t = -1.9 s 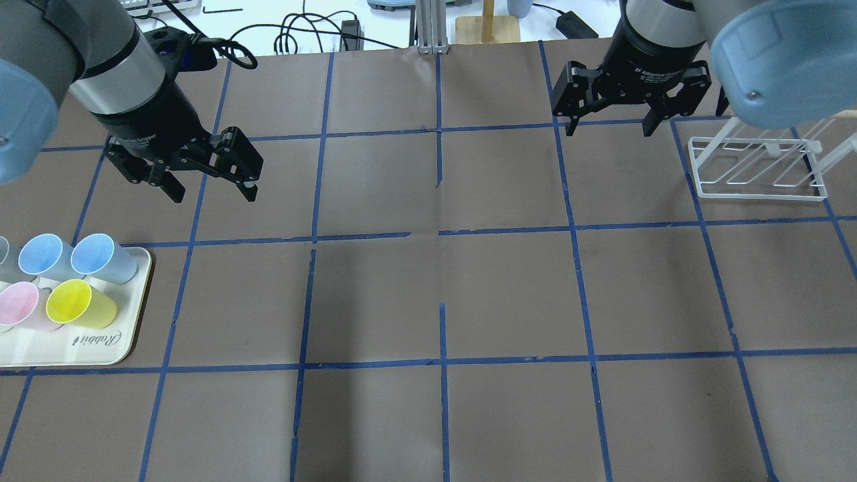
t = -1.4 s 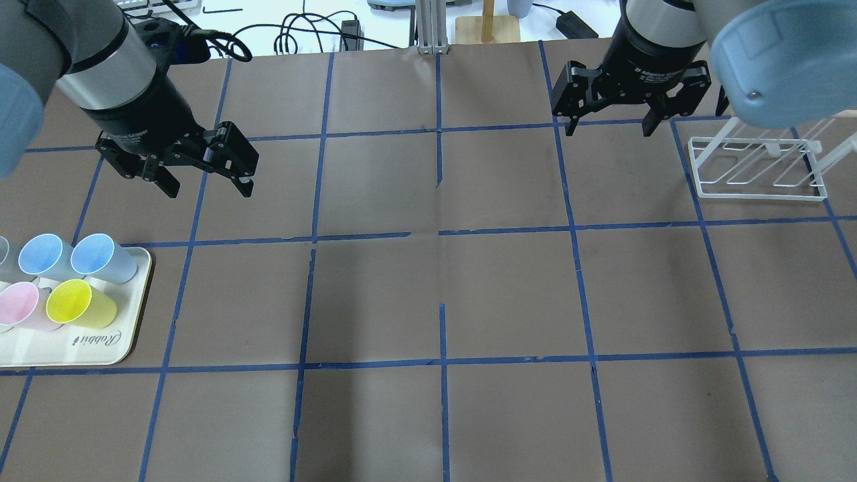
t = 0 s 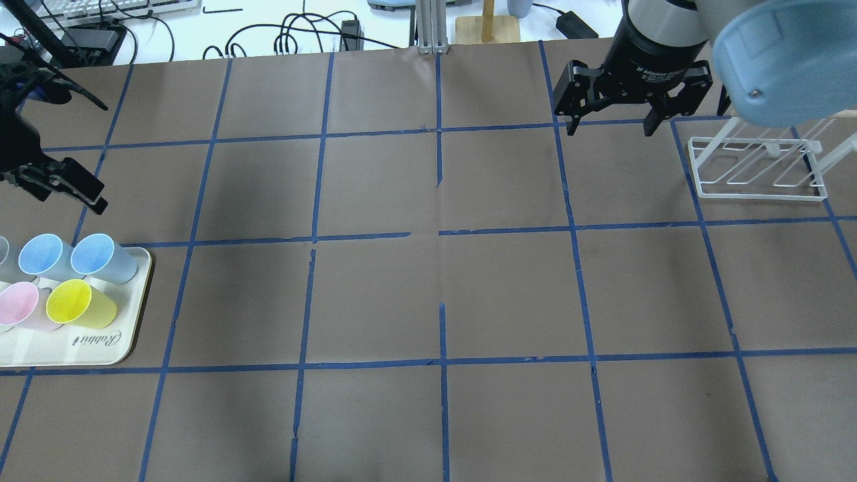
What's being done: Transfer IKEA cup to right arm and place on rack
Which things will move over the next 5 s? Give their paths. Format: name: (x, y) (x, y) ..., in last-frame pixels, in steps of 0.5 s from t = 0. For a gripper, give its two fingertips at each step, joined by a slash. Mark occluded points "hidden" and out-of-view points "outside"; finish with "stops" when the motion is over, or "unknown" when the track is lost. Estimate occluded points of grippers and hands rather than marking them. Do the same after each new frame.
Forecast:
light blue plastic cup: (104, 258) (104, 258) (104, 258) (104, 258) (104, 258) (104, 258) (104, 258) (104, 258) (104, 258) (106, 252) (133, 223)
robot's left gripper: (48, 197)/(101, 209) (35, 214)/(75, 233) (45, 209)/(77, 234) (58, 214)/(84, 237) (67, 218)/(89, 239) (74, 224)/(95, 244) (79, 231)/(97, 252) (85, 236)/(102, 256) (92, 242)/(105, 257) (100, 248)/(101, 249) (107, 220)/(108, 221)

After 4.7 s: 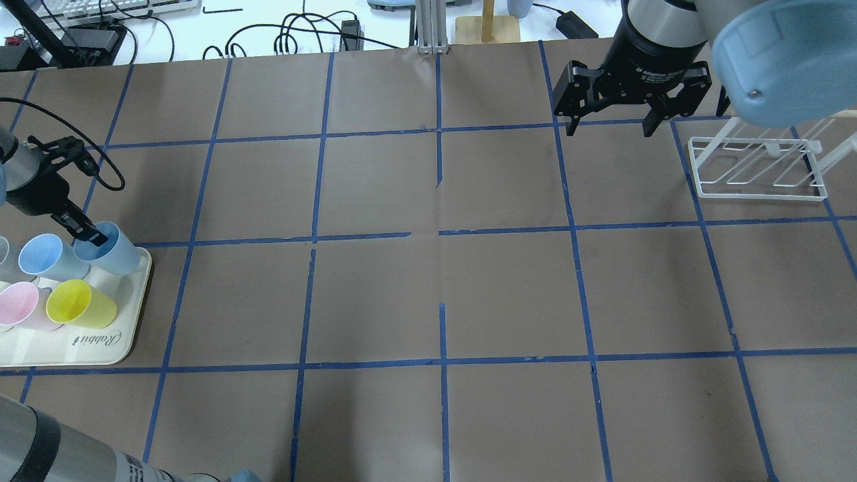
light blue plastic cup: (107, 249) (152, 204) (206, 162) (277, 126) (337, 99) (396, 73) (447, 48) (463, 28) (476, 14) (490, 20) (496, 22)
robot's left gripper: (101, 240)/(102, 241) (125, 202)/(126, 203) (199, 166)/(200, 166) (271, 141)/(272, 140) (359, 110)/(359, 108) (422, 82)/(421, 80) (451, 74)/(451, 72) (472, 53)/(472, 51) (475, 38)/(474, 35) (490, 44)/(490, 42) (496, 46)/(496, 44)
robot's right gripper: (573, 129)/(643, 130) (578, 123)/(649, 125) (591, 110)/(660, 119) (610, 69)/(665, 97) outside/(626, 63) outside/(574, 60) outside/(559, 58) outside/(557, 45) outside/(549, 43) outside/(518, 37) outside/(515, 37)

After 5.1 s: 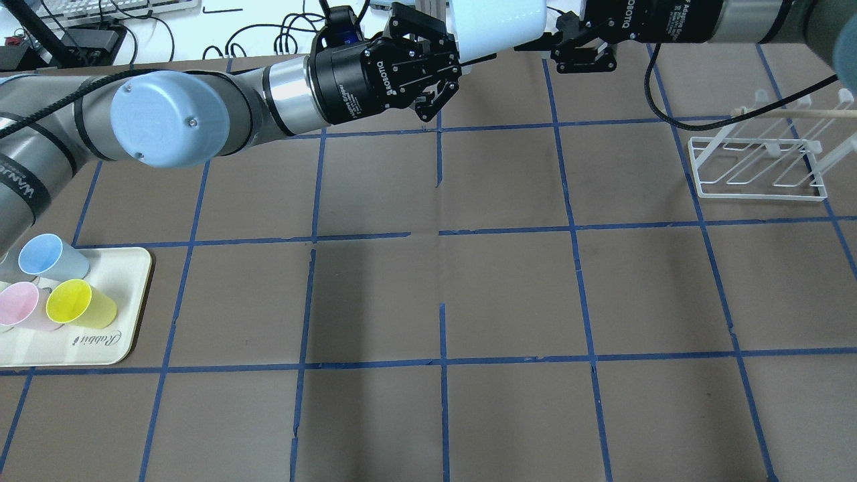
light blue plastic cup: (497, 23) (497, 23) (498, 19) (503, 22) (522, 44) (623, 85) (725, 127) (761, 132) (789, 133) (789, 141) (782, 145)
robot's left gripper: (496, 46)/(496, 44) (496, 46)/(496, 44) (496, 64)/(492, 38) (465, 89)/(452, 11) (388, 126)/(388, 56) (265, 161)/(302, 119) (146, 176)/(210, 161) (134, 194)/(208, 188) (178, 198)/(246, 192) (199, 197)/(264, 191) (187, 192)/(254, 188)
robot's right gripper: outside/(514, 39) outside/(512, 41) outside/(508, 29) outside/(512, 29) (521, 11)/(532, 60) (588, 95)/(621, 115) (709, 111)/(755, 115) (769, 110)/(816, 115) (777, 112)/(823, 116) (778, 123)/(821, 127) (772, 126)/(814, 130)

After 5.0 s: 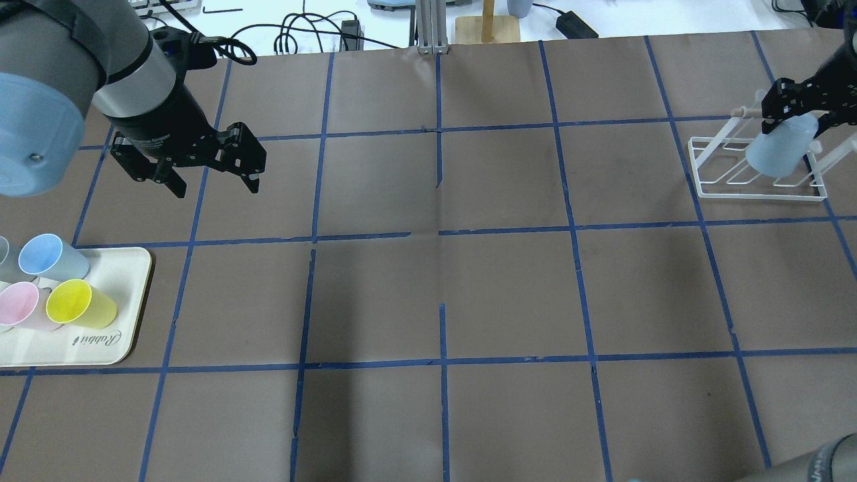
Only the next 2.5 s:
light blue plastic cup: (782, 145) (766, 164) (758, 163) stops
robot's right gripper: (772, 126)/(814, 130) (768, 119)/(822, 124) (773, 109)/(836, 115) (761, 110)/(833, 114) (659, 122)/(731, 124) (589, 120)/(661, 121)

